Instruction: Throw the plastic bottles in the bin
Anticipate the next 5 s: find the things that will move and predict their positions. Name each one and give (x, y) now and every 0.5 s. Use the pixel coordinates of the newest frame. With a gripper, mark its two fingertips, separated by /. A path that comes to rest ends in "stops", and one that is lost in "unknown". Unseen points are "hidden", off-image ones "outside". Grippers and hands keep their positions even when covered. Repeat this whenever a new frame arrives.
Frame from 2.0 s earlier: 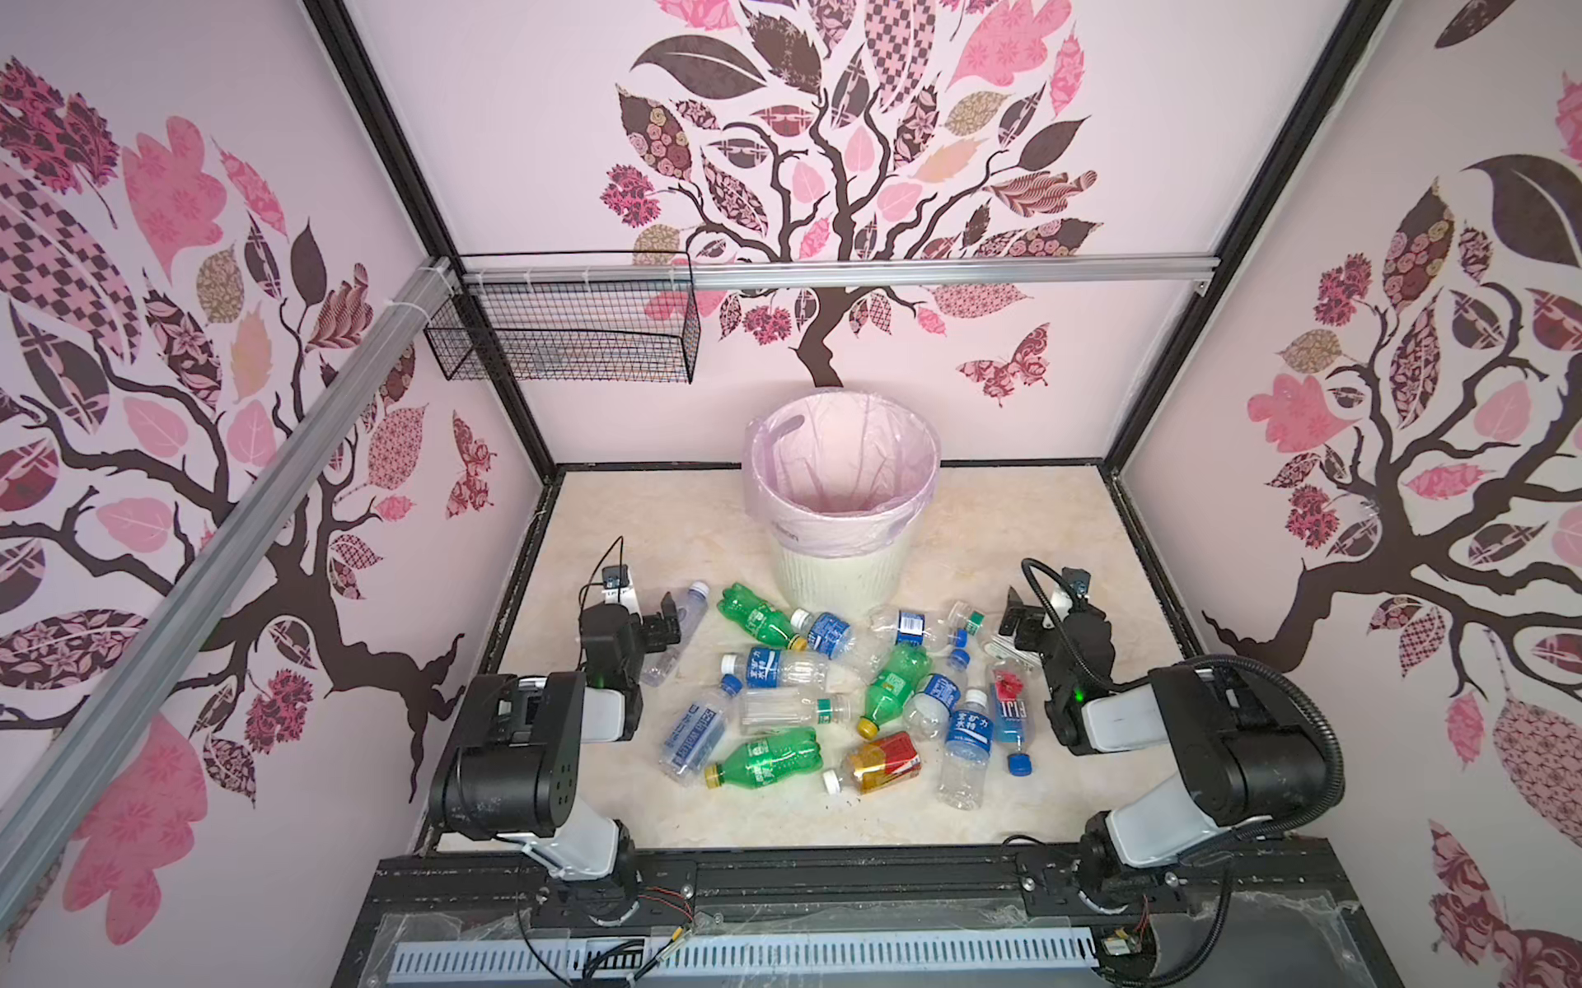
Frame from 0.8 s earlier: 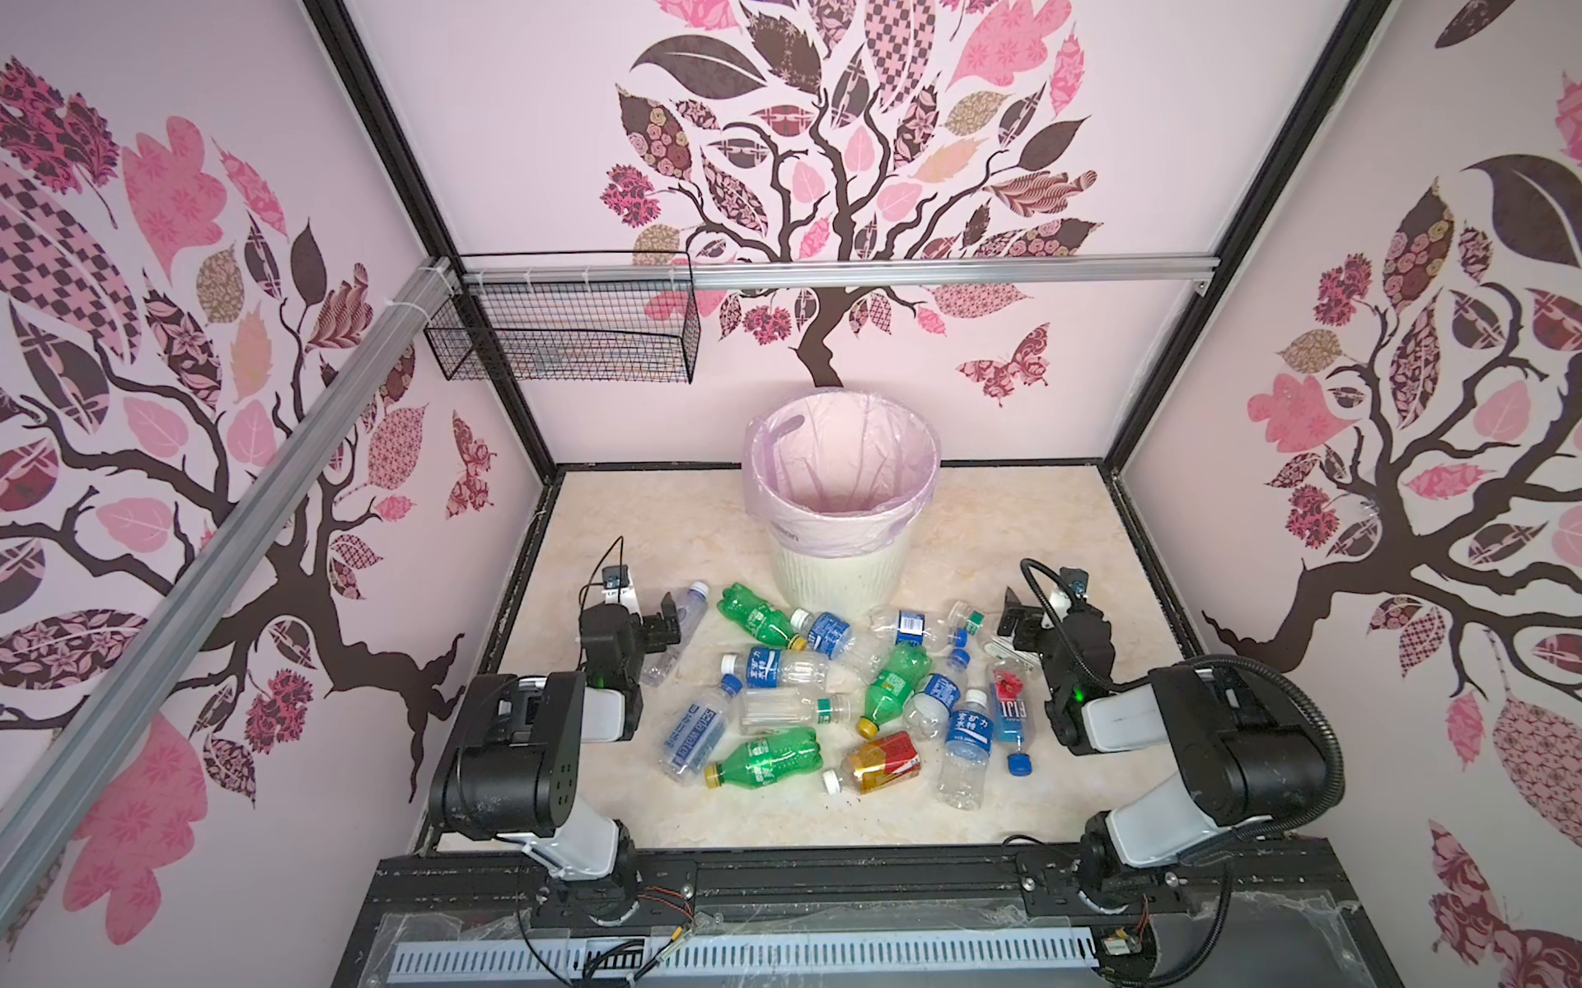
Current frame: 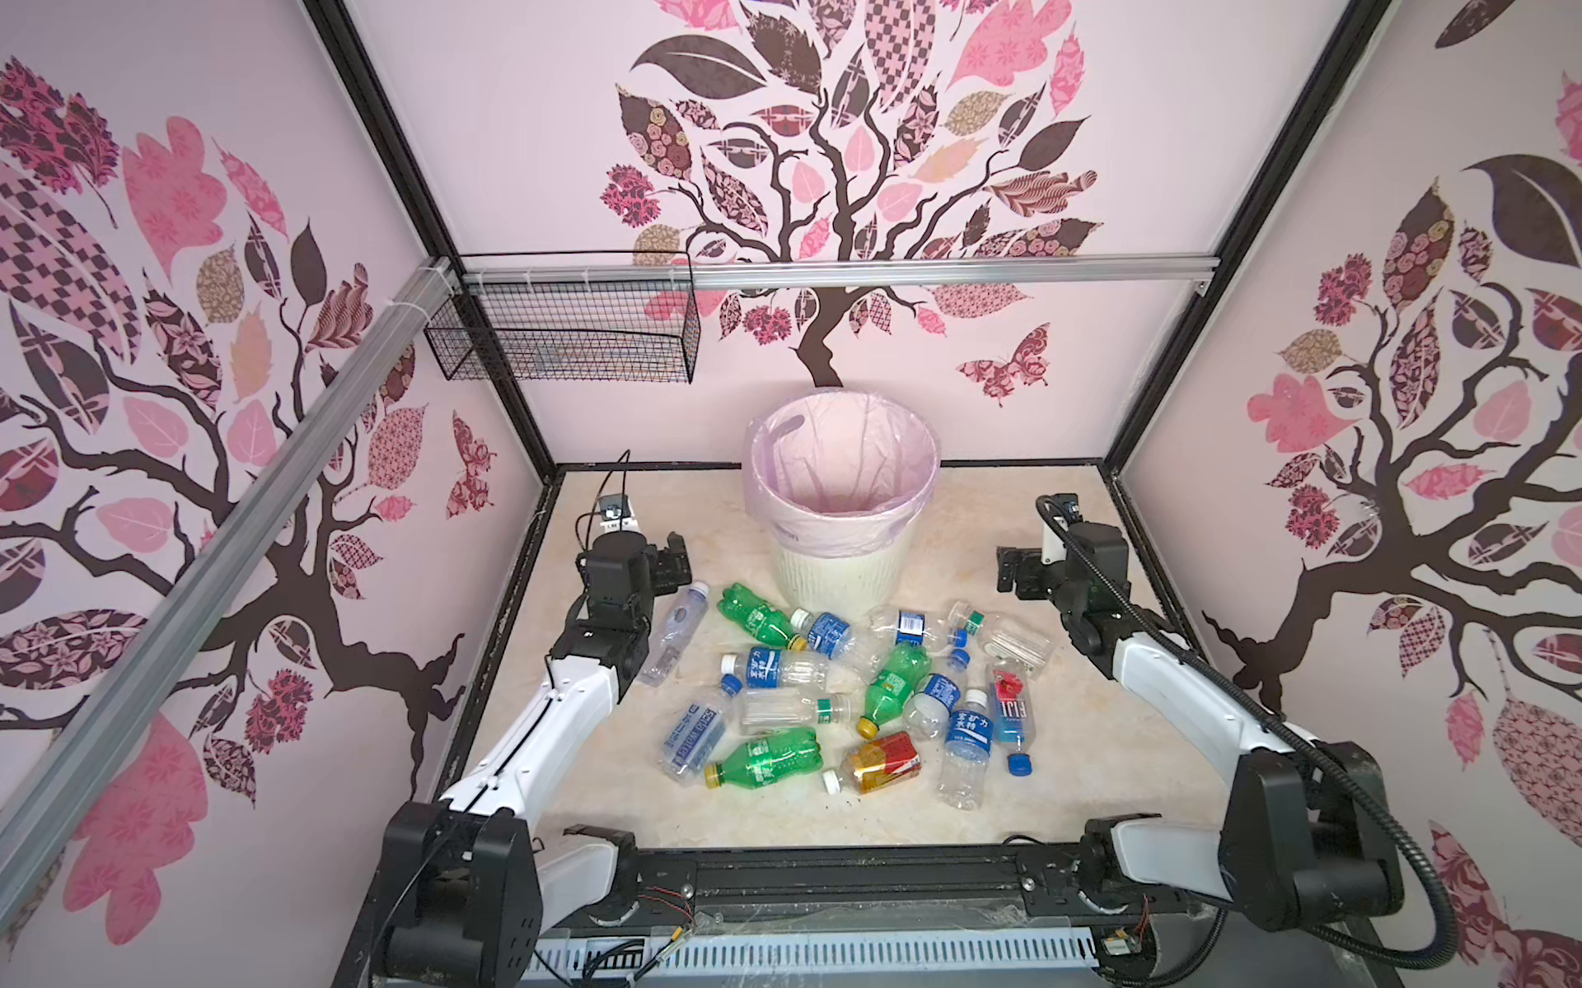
clear bottle with green label: (1004, 637) (1004, 637) (1004, 637) (1004, 636) (1012, 629) (1023, 620) (1037, 575) (998, 504) (848, 504) hidden hidden
robot's left gripper: (608, 546)/(672, 535) (615, 571)/(683, 567) (629, 587)/(696, 589) (626, 598)/(694, 601) (627, 605)/(694, 608) (628, 604)/(695, 607) (623, 606)/(689, 606) (619, 609)/(686, 608) (619, 616)/(685, 613) (630, 605)/(693, 605) (641, 612)/(696, 615)
robot's right gripper: (996, 551)/(1057, 549) (973, 617)/(1025, 600) (971, 647)/(1015, 623) (980, 645)/(1021, 626) (995, 631)/(1030, 622) (997, 618)/(1031, 615) (1021, 566)/(1056, 565) (1014, 480)/(1044, 477) (870, 420)/(916, 409) (958, 489)/(1015, 479) (973, 575)/(1028, 577)

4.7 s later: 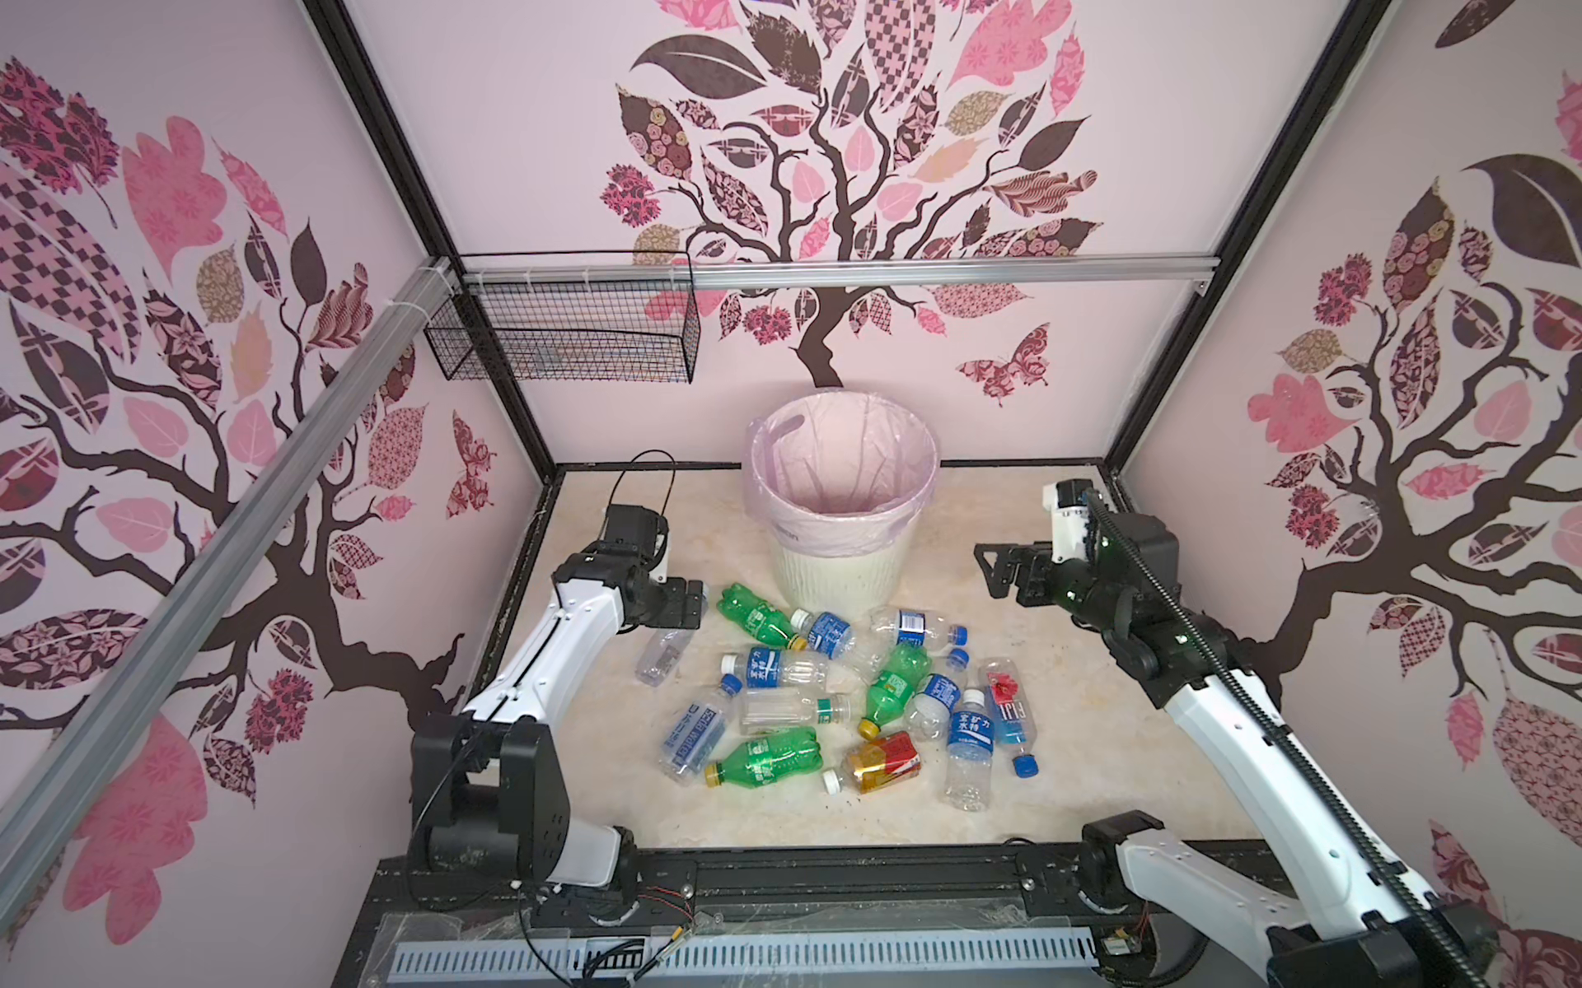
slim clear bluish bottle: (672, 635) (672, 635) (675, 635) (675, 627) (660, 567) (745, 438) (830, 486) hidden hidden hidden hidden
robot's left gripper: (634, 607)/(694, 609) (645, 626)/(697, 628) (660, 627)/(701, 629) (664, 626)/(696, 626) (645, 566)/(679, 566) (725, 432)/(754, 435) (770, 427)/(815, 423) (648, 521)/(710, 522) (650, 596)/(710, 594) stops
robot's right gripper: (975, 549)/(1032, 546) (977, 566)/(1032, 570) (979, 569)/(1033, 574) (982, 569)/(1036, 574) (989, 572)/(1044, 578) (995, 585)/(1052, 592) (1005, 602)/(1066, 613) (993, 624)/(1051, 636) (989, 676)/(1043, 696) (987, 686)/(1034, 704) (1002, 682)/(1033, 693)

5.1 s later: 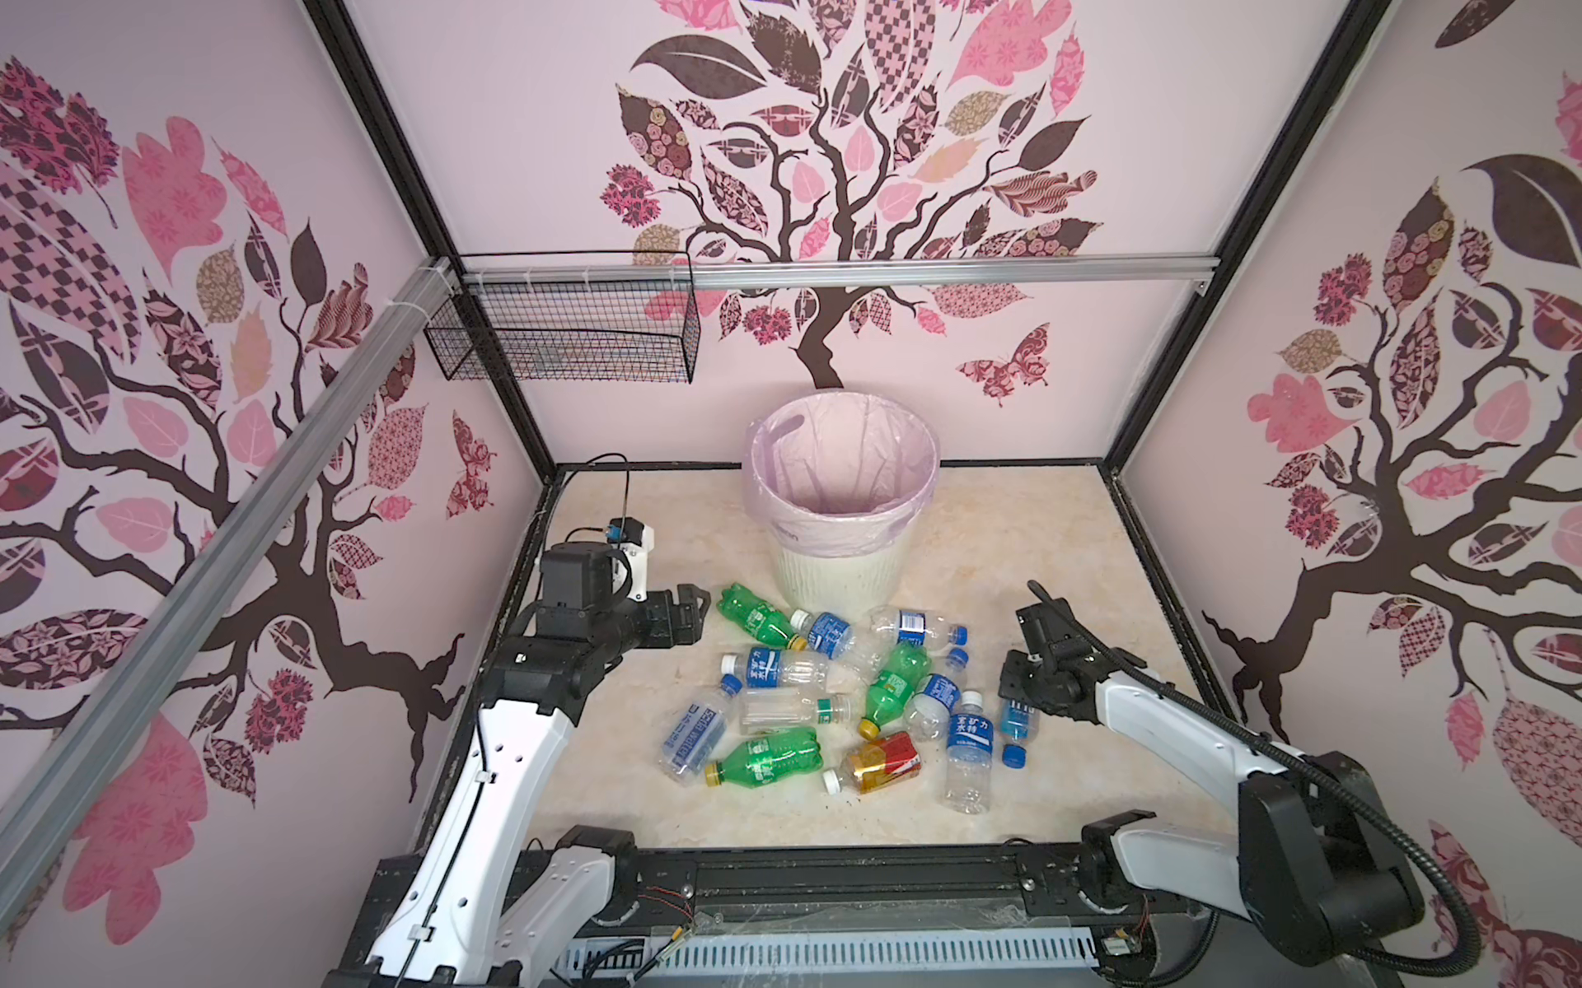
bottle with red flower label: (1016, 706) (1031, 610) (994, 492) (860, 420) hidden hidden hidden hidden hidden hidden hidden
clear bottle with blue lettering: (697, 729) (697, 729) (697, 729) (697, 729) (697, 729) (694, 731) (685, 739) (679, 743) stops
robot's left gripper: (647, 600)/(707, 598) (642, 607)/(702, 606) (636, 613)/(698, 613) (628, 627)/(692, 626) (648, 645)/(710, 657) (666, 662)/(724, 675) (674, 683)/(721, 700) (682, 678)/(732, 697) (667, 651)/(718, 683) (660, 709)/(704, 751) (665, 712)/(700, 745)
robot's right gripper: (1004, 679)/(1034, 689) (1020, 571)/(1049, 579) (977, 451)/(998, 455) (863, 393)/(907, 397) (965, 513)/(1014, 519) (977, 553)/(1029, 565) (980, 552)/(1035, 563) (979, 549)/(1033, 560) (970, 555)/(1022, 567) stops

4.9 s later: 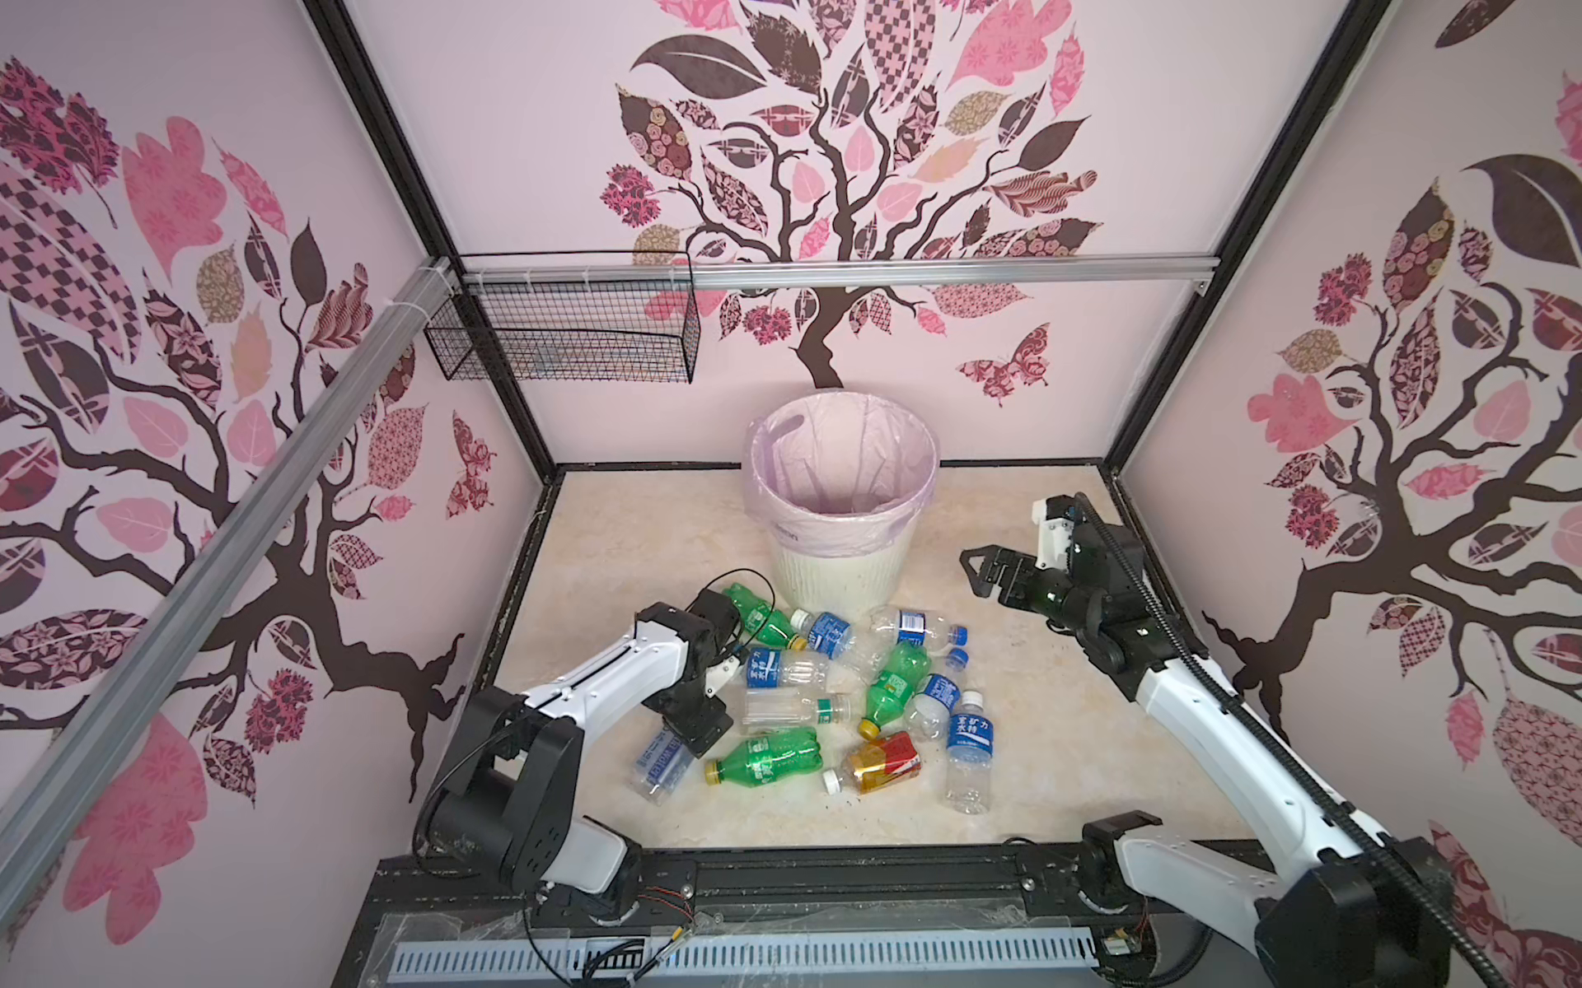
clear bottle with blue lettering: (672, 751) (665, 721) (663, 644) (744, 461) hidden hidden hidden hidden hidden hidden hidden
blue-label bottle with white cap: (969, 753) (969, 753) (969, 753) (969, 753) (969, 753) (974, 753) (983, 753) (992, 699) (942, 515) (808, 467) (838, 499)
robot's left gripper: (664, 709)/(702, 747) (674, 702)/(698, 724) (650, 615)/(682, 632) (715, 437)/(749, 453) (777, 392)/(831, 408) (623, 512)/(699, 529) (622, 597)/(693, 613) (624, 605)/(694, 620) (636, 621)/(703, 639) (649, 635)/(710, 667) (728, 680)/(757, 745)
robot's right gripper: (962, 555)/(1011, 567) (963, 556)/(1012, 568) (973, 595)/(1024, 612) (975, 632)/(1027, 650) (978, 654)/(1033, 671) (956, 699)/(1009, 712) (951, 743)/(999, 757) (970, 711)/(1008, 720) (949, 508)/(986, 510) (835, 399)/(891, 397) (949, 521)/(1006, 521)

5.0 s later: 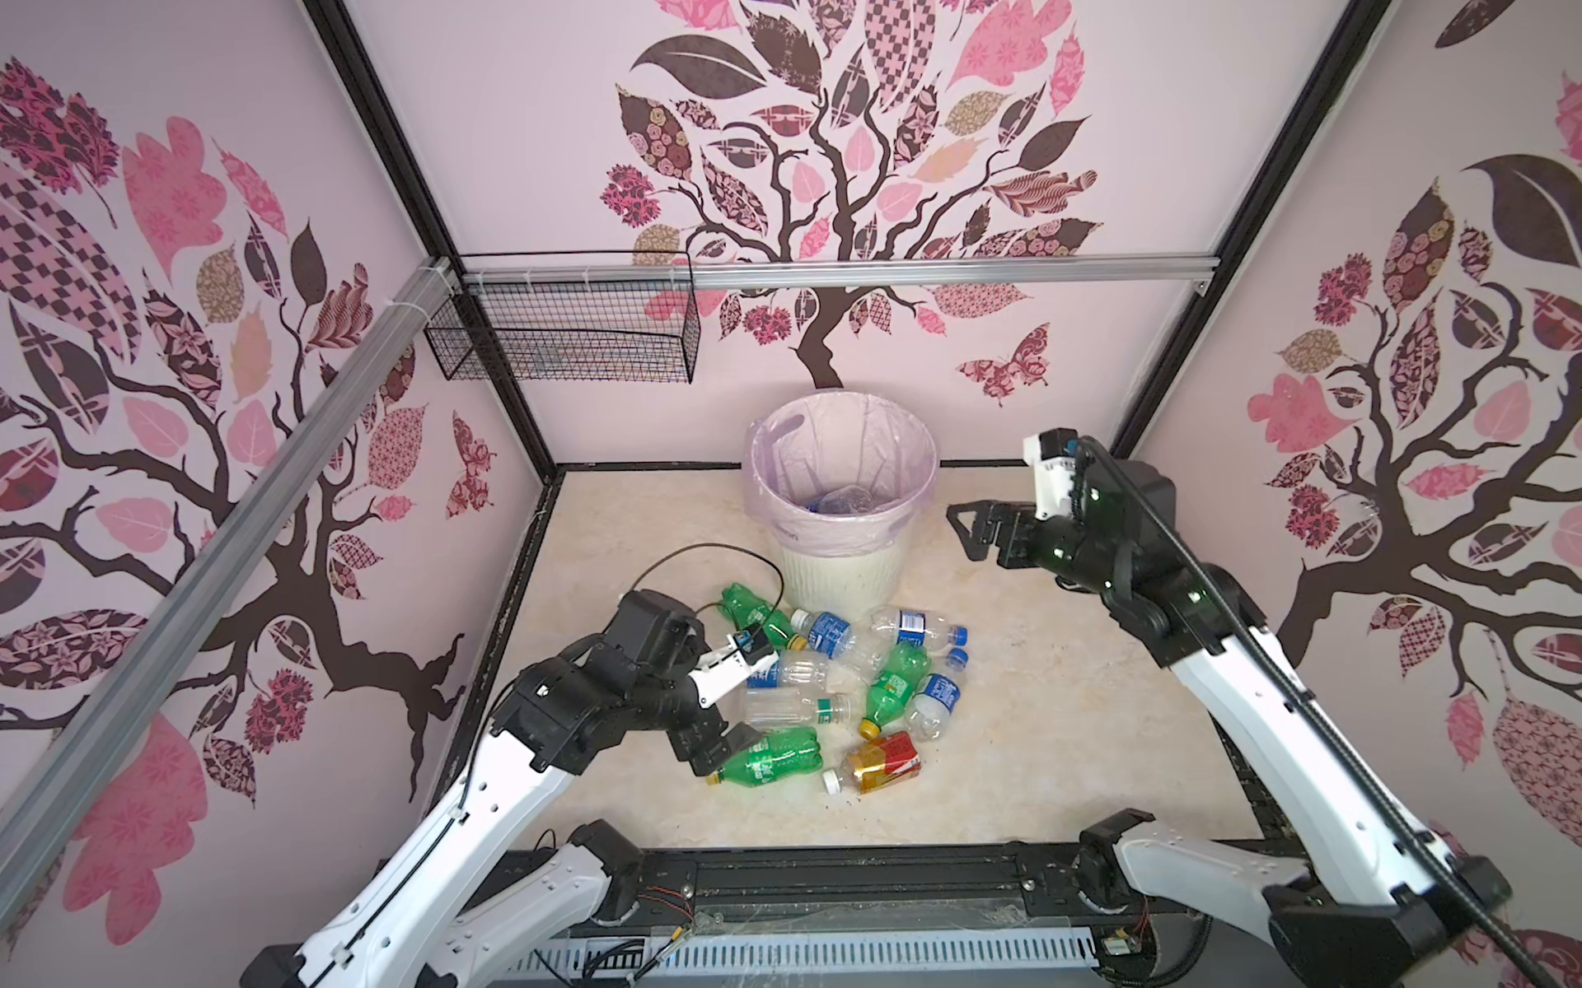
green bottle with yellow cap: (766, 758) (766, 758) (766, 758) (766, 758) (766, 758) (766, 758) (761, 773) (764, 748) (748, 667) (793, 413) hidden
robot's left gripper: (725, 674)/(756, 738) (747, 704)/(770, 768) (763, 707)/(783, 767) (770, 715)/(789, 770) (780, 720)/(795, 770) (772, 738)/(785, 785) (766, 755)/(778, 797) (769, 727)/(781, 767) (740, 657)/(768, 693) (771, 387)/(820, 410) (741, 426)/(808, 452)
robot's right gripper: (945, 512)/(1002, 512) (958, 629)/(1013, 635) (965, 631)/(1021, 639) (969, 627)/(1024, 636) (970, 627)/(1025, 637) (969, 627)/(1024, 638) (972, 627)/(1026, 639) (973, 630)/(1027, 642) (969, 641)/(1024, 654) (965, 652)/(1020, 665) (955, 672)/(1008, 684)

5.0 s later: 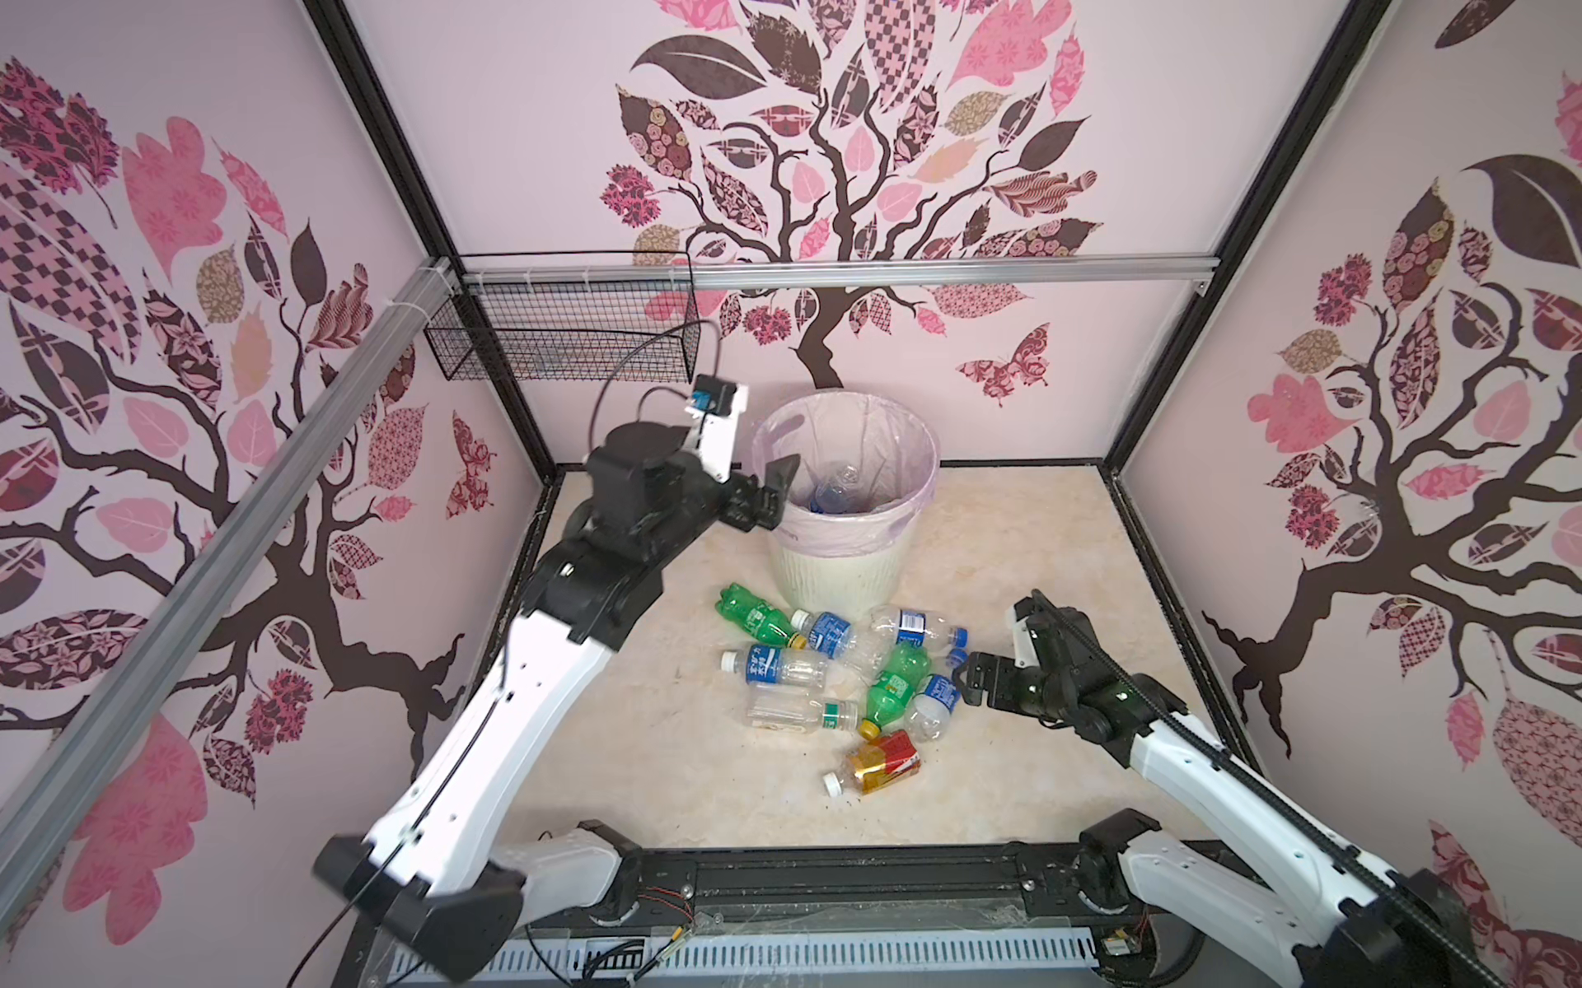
blue-label bottle with blue cap: (934, 699) (948, 698) (962, 697) (982, 660) (983, 574) (906, 487) (825, 498) (843, 506) stops
robot's left gripper: (727, 434)/(796, 460) (644, 606)/(714, 626) (643, 619)/(712, 639) (654, 624)/(720, 643) (657, 626)/(722, 645) (655, 625)/(720, 644) (658, 627)/(723, 648) stops
robot's right gripper: (954, 675)/(1006, 686) (921, 696)/(969, 705) (939, 689)/(979, 697) (959, 688)/(990, 693) (978, 586)/(1007, 588) (879, 390)/(920, 390) (874, 467)/(928, 456) (938, 644)/(990, 648) (917, 671)/(958, 690) (892, 678)/(928, 693) (895, 666)/(933, 683)

